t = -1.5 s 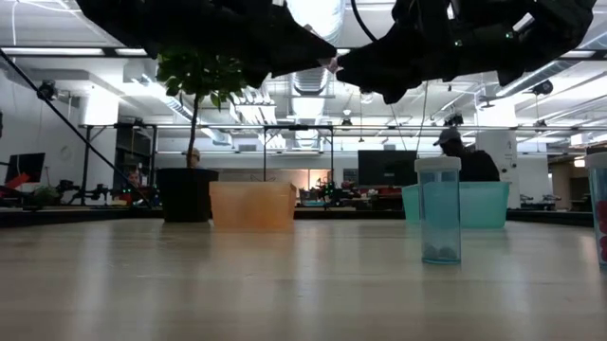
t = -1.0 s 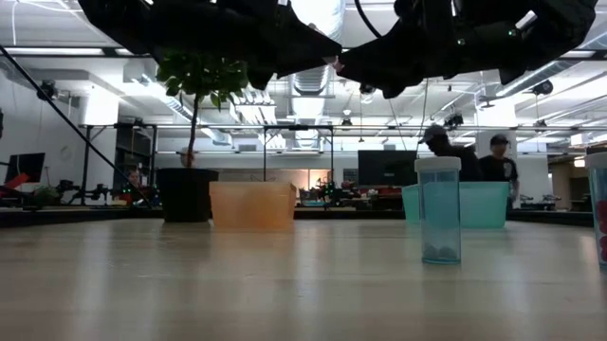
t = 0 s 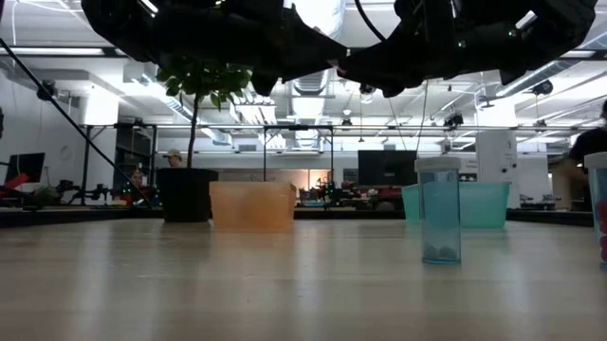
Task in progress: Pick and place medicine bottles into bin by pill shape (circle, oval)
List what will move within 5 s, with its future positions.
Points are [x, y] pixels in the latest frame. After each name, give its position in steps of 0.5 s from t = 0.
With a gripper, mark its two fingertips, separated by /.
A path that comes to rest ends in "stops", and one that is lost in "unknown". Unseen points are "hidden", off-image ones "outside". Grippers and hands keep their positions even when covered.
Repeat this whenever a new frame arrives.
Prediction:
pink medicine bottle: [329, 52] [329, 53] [328, 54] [339, 44] [371, 18] [380, 10] [377, 15] [375, 18] stops
robot's left gripper: [339, 56]/[342, 50] [339, 58]/[342, 52] [338, 61]/[344, 49] [325, 57]/[331, 45] [326, 19]/[333, 9] [330, 0]/outside outside outside [358, 4]/outside [363, 7]/outside [365, 4]/outside
robot's right gripper: [337, 65]/[335, 72] [337, 67]/[336, 71] [337, 67]/[336, 72] [342, 59]/[341, 64] [385, 21]/[383, 27] [379, 29]/[378, 34] [379, 34]/[377, 40] stops

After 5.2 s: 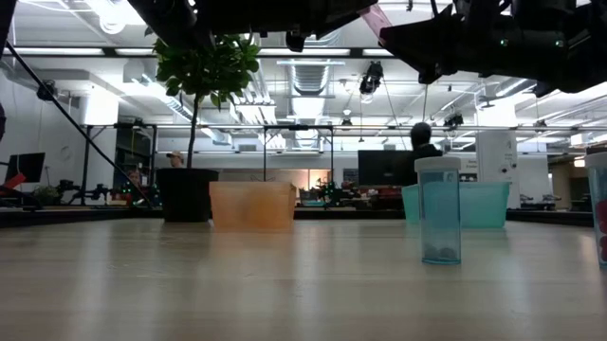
pink medicine bottle: [376, 20] [389, 40] [401, 59] [421, 108] [443, 163] [441, 182] [438, 191] [438, 198] [438, 203] stops
robot's left gripper: [365, 3]/outside [365, 2]/outside [385, 27]/[390, 23] [433, 92]/[441, 91] [438, 148]/[446, 150] [432, 153]/[439, 154] [429, 163]/[436, 164] [427, 163]/[437, 164] [427, 151]/[437, 152] [401, 72]/[409, 70] [356, 29]/[360, 24]
robot's right gripper: [378, 36]/[376, 43] [388, 30]/[384, 46] outside/[426, 12] outside outside/[429, 1] outside/[428, 4] outside/[428, 4] outside/[428, 4] [434, 5]/[429, 22] outside/[431, 18] outside/[412, 21]

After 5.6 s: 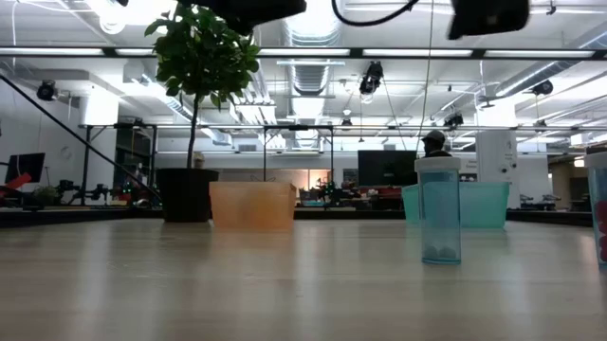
bottle with red pills: [604, 210] [604, 210] [604, 210] [604, 210] [605, 193] [605, 170] [447, 100] [333, 99] [283, 115] [284, 155] [284, 178]
robot's left gripper: [308, 3]/outside outside outside outside outside outside outside outside outside [236, 2]/[236, 1] [235, 3]/[235, 3]
robot's right gripper: outside/[450, 36] [577, 42]/[597, 76] [602, 110]/outside outside outside outside [445, 85]/[456, 94] [336, 86]/[344, 94] [289, 103]/[295, 107] [288, 145]/[291, 146] [289, 168]/[292, 168]

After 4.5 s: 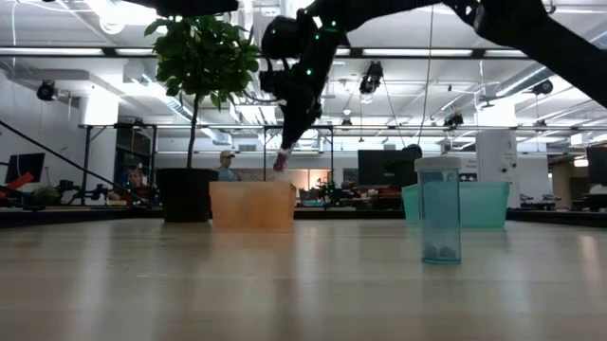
bottle with red pills: [284, 155] [284, 178] [282, 194] [281, 200] [279, 206] stops
robot's left gripper: [236, 2]/[236, 1] [235, 3]/[235, 3] [235, 3]/[235, 3] [234, 5]/[234, 7] [234, 6]/[234, 7] [234, 6]/[234, 7] [234, 6]/[235, 8] [235, 7]/[235, 8] [235, 7]/[235, 7] [235, 1]/[236, 0] outside
robot's right gripper: [288, 145]/[291, 146] [289, 168]/[292, 168] [283, 178]/[286, 178] [282, 186]/[286, 185] [282, 186]/[286, 185] [280, 183]/[287, 183] [284, 129]/[291, 132] [292, 49]/[300, 64] outside/[325, 4] [386, 8]/[424, 32] [425, 104]/[465, 116]

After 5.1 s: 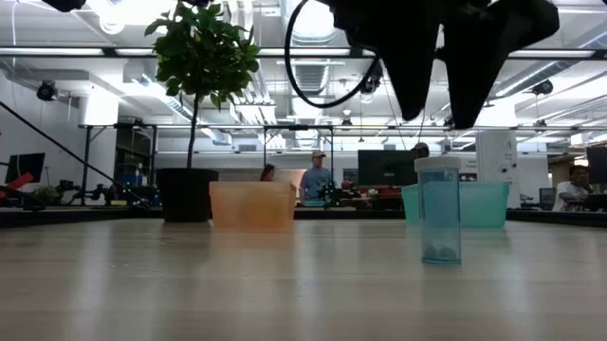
blue bottle with pale pills: [440, 210] [440, 210] [440, 210] [439, 202] [429, 159] [404, 110] [392, 109] [433, 123] [462, 156] [470, 188] [471, 202]
robot's right gripper: [420, 116]/[466, 127] [406, 166]/[462, 176] [411, 181]/[449, 187] [415, 182]/[442, 186] [409, 133]/[432, 140] [390, 99]/[402, 102] [381, 96]/[389, 98] [427, 114]/[434, 114] [453, 146]/[460, 146] [463, 181]/[469, 180] [460, 192]/[466, 192]

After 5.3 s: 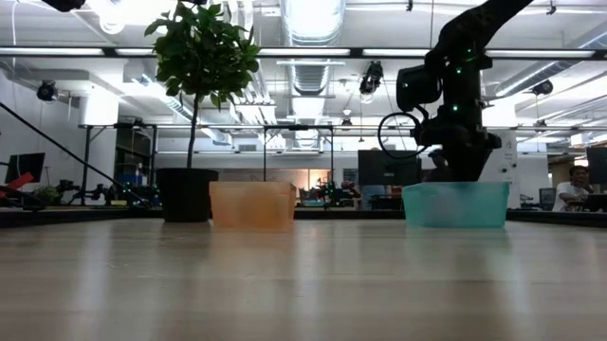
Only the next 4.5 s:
robot's left gripper: outside outside outside outside outside [220, 6]/[216, 5] outside [168, 8]/[164, 4] [149, 19]/[146, 14] [148, 42]/[144, 37]
robot's right gripper: [459, 192]/[466, 192] [461, 190]/[469, 189] [436, 154]/[445, 156] [380, 78]/[384, 83] [372, 36]/[371, 38] [404, 45]/[403, 47] [433, 37]/[431, 40] [454, 43]/[452, 46] [480, 44]/[478, 46] [476, 84]/[474, 86]

